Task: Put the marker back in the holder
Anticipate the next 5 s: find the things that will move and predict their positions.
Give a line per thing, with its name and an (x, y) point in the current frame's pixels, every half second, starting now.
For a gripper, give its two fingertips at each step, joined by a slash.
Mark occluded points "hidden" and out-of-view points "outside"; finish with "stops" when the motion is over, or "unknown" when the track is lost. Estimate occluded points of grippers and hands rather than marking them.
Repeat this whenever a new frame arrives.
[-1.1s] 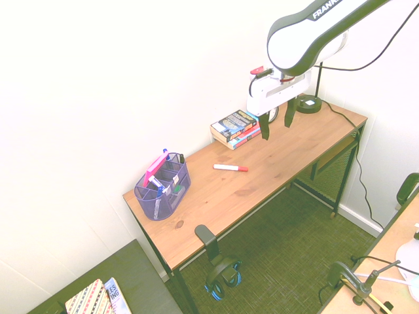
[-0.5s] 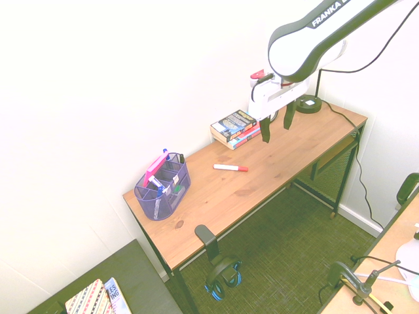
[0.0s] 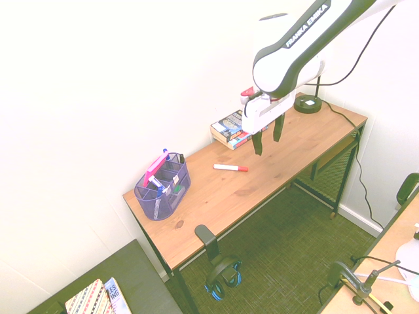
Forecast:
white marker with red cap: (230, 168) (230, 168) (230, 168) (230, 168) (230, 168) (230, 168) (230, 167) (220, 159) (193, 145) (154, 165) (151, 177)
robot gripper: (259, 154)/(276, 141) (258, 173)/(272, 159) (248, 181)/(259, 166) (239, 177)/(249, 162) (237, 176)/(246, 164) (238, 175)/(244, 167) (238, 172)/(241, 168) (228, 164)/(232, 160) (202, 150)/(208, 145) (158, 170)/(166, 166) (149, 183)/(158, 182)

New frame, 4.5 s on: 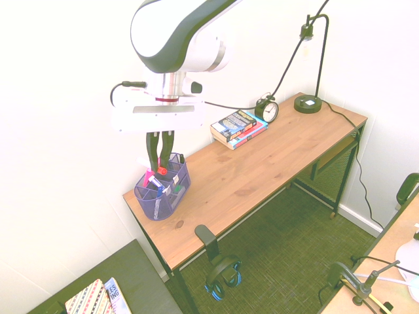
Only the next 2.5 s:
white marker with red cap: (152, 166) (150, 177) (149, 187) (150, 190) (150, 193) (151, 194)
robot gripper: (155, 171)/(163, 167) (149, 184)/(157, 183) (144, 195)/(153, 196) (144, 192)/(153, 193) (145, 189)/(153, 190) (146, 187)/(153, 189)

